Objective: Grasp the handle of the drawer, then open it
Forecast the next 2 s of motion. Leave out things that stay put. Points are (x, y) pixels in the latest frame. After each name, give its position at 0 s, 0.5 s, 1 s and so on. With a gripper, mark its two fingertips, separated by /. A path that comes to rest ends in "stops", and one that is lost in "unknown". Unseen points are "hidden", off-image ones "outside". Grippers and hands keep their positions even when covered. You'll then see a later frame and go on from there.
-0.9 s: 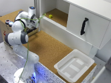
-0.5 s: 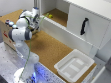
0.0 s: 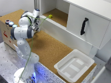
gripper: (35, 31)/(31, 28) (35, 32)/(31, 29) (35, 32)/(30, 29) (35, 32)/(30, 29) (33, 31)/(31, 30)

